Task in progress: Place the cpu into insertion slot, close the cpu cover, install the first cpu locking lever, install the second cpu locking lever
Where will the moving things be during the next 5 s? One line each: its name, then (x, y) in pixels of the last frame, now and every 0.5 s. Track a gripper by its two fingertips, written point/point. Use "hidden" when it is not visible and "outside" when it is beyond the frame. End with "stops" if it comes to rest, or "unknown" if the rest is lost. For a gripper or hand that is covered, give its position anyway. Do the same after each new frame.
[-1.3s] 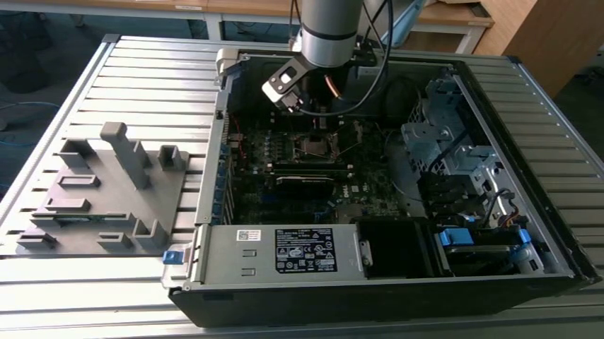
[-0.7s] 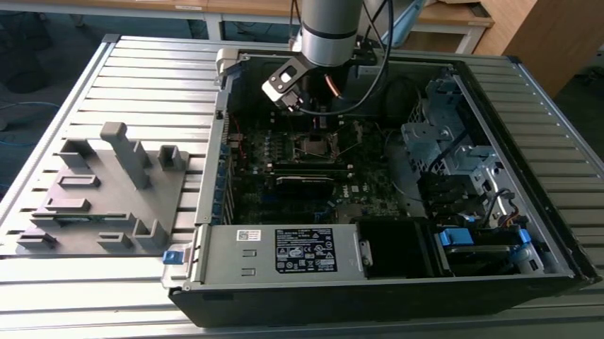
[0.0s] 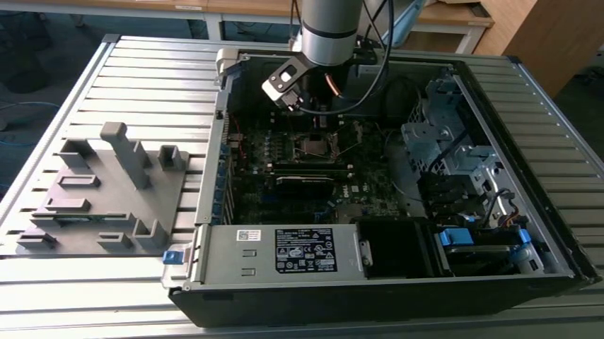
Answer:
gripper: (317, 139)/(317, 139) (317, 139)/(317, 139) (317, 137)/(317, 137) (318, 136)/(318, 136) (318, 134)/(318, 134) (318, 132)/(318, 132) (318, 130)/(318, 130) (319, 128)/(319, 128) stops

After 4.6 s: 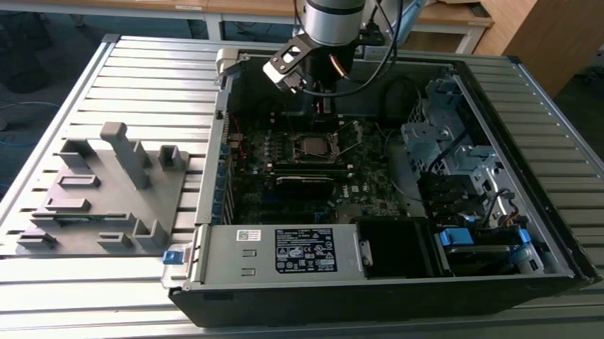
gripper: (320, 128)/(320, 128) (324, 128)/(324, 128) (325, 127)/(325, 127) (325, 124)/(325, 124) (326, 124)/(326, 124) (329, 124)/(329, 124) (333, 124)/(333, 124) (338, 124)/(337, 124) (342, 123)/(342, 123) (348, 123)/(348, 123) (354, 123)/(354, 123)

